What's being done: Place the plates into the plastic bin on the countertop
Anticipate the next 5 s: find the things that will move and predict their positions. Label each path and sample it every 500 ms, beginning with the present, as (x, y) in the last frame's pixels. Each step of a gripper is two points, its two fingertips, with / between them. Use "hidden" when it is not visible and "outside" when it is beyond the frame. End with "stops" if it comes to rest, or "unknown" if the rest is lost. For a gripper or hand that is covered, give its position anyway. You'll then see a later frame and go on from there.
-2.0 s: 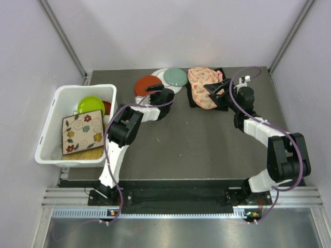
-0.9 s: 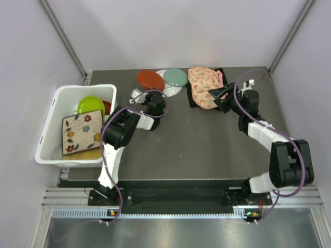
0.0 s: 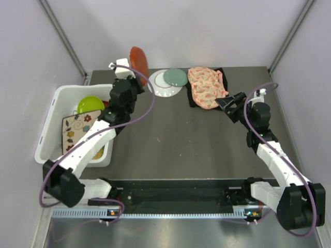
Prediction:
red-orange plate: (139, 66) (105, 90) (79, 110) (83, 119) (78, 129) (80, 129) stops
robot's left gripper: (136, 76)/(138, 76) (91, 94)/(94, 94) (84, 115)/(86, 115) (89, 119)/(97, 120) (87, 118)/(105, 120) (122, 86)/(139, 83) (163, 83)/(170, 77) (161, 77)/(167, 70) (163, 77)/(169, 70) (166, 77)/(170, 70) (173, 80)/(175, 76)
robot's right gripper: (216, 99)/(223, 108) (214, 102)/(221, 111) (214, 103)/(221, 111) (213, 104)/(221, 112) (213, 104)/(221, 112) (214, 105)/(223, 113) stops

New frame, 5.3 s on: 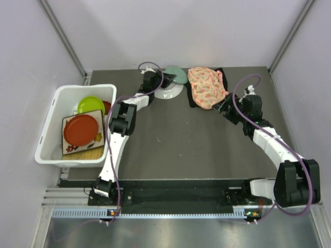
small teal patterned plate: (176, 75) (174, 74) (152, 69) (90, 98) (83, 114) (86, 121) (86, 127) (84, 130) stops
robot's left gripper: (174, 77)/(175, 76) (178, 75)/(178, 75) (159, 76)/(160, 76) (98, 105)/(98, 105) (92, 119)/(92, 119) (91, 124)/(92, 124) (81, 128)/(98, 130) (85, 108)/(105, 108) (149, 72)/(166, 72) (161, 73)/(174, 70) (156, 74)/(166, 69)
robot's right gripper: (213, 106)/(223, 114) (214, 105)/(224, 112) (216, 103)/(226, 111) (218, 106)/(228, 114) (218, 107)/(229, 114) (217, 108)/(228, 115) (217, 108)/(228, 115) (217, 109)/(228, 116) (217, 110)/(228, 117) (215, 115)/(226, 122) (214, 117)/(225, 125)

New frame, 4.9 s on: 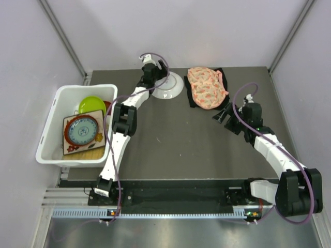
large red and teal plate with white underside: (166, 85) (172, 91) (183, 103) (186, 106) (185, 109) (184, 117) (184, 131) (184, 137) (182, 131) (181, 127) (181, 128)
robot's left gripper: (157, 73)/(168, 69) (160, 80)/(169, 76) (166, 97)/(175, 96) (170, 95)/(179, 94) (178, 91)/(185, 90) (167, 112)/(175, 112) (164, 133)/(174, 133) (163, 140)/(172, 138) (169, 145)/(174, 143) (162, 127)/(174, 127) (173, 111)/(184, 113)
robot's right gripper: (213, 118)/(224, 125) (216, 118)/(228, 125) (217, 124)/(229, 131) (209, 126)/(220, 133) (194, 110)/(204, 117) (194, 117)/(203, 124) (199, 136)/(210, 141) (194, 138)/(203, 144) (188, 141)/(194, 147) (196, 133)/(208, 138) (196, 140)/(208, 145)

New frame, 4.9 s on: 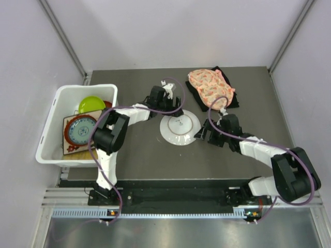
large red and teal plate with white underside: (180, 127) (185, 135) (195, 155) (197, 156) (197, 158) (197, 161) (197, 162) (196, 163) (194, 164) (191, 162) (187, 157)
robot's left gripper: (172, 111)/(183, 113) (175, 118)/(185, 121) (179, 140)/(189, 143) (176, 146)/(188, 150) (190, 133)/(201, 138) (184, 144)/(193, 148) (177, 135)/(190, 139) (189, 136)/(200, 141) (185, 145)/(195, 149) (180, 145)/(191, 149) (181, 143)/(191, 146)
robot's right gripper: (195, 137)/(207, 141) (199, 157)/(208, 165) (199, 166)/(208, 177) (202, 166)/(212, 177) (203, 165)/(214, 175) (202, 168)/(213, 179) (205, 168)/(217, 178) (200, 172)/(212, 183) (198, 171)/(209, 182) (198, 168)/(207, 175) (195, 157)/(202, 163)

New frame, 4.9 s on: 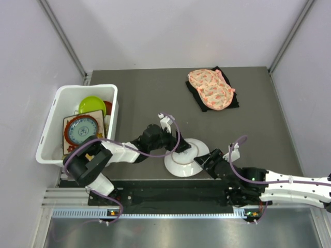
large red and teal plate with white underside: (187, 158) (188, 155) (189, 152) (185, 149) (182, 147) (184, 146) (189, 147) (190, 149) (176, 138) (116, 85) (91, 96)
robot's left gripper: (181, 143)/(191, 146) (179, 144)/(189, 146) (180, 141)/(190, 144) (173, 117)/(186, 118) (171, 133)/(184, 132) (173, 142)/(186, 140) (177, 149)/(181, 147) (177, 156)/(178, 156) (166, 142)/(167, 142) (114, 91)/(115, 91) (80, 107)/(80, 106)
robot's right gripper: (195, 158)/(202, 164) (193, 155)/(198, 160) (191, 149)/(192, 149) (181, 143)/(182, 143) (180, 148)/(180, 148) (179, 148)/(180, 147) (181, 152)/(181, 151) (172, 163)/(175, 152) (170, 156)/(182, 139) (192, 129)/(209, 124) (206, 125)/(223, 127)

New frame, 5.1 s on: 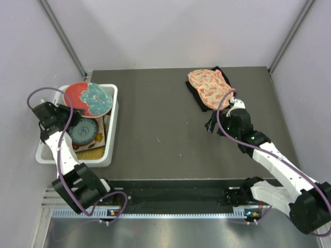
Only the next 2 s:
large red and teal plate with white underside: (88, 100) (90, 109) (91, 115) (92, 119) (92, 119)
robot's left gripper: (83, 111)/(83, 110) (86, 120)/(86, 119) (83, 129)/(89, 119) (69, 131)/(80, 116) (76, 108)/(94, 99)
robot's right gripper: (206, 125)/(222, 127) (204, 127)/(220, 129) (210, 125)/(227, 128) (216, 127)/(233, 131) (223, 123)/(241, 127)

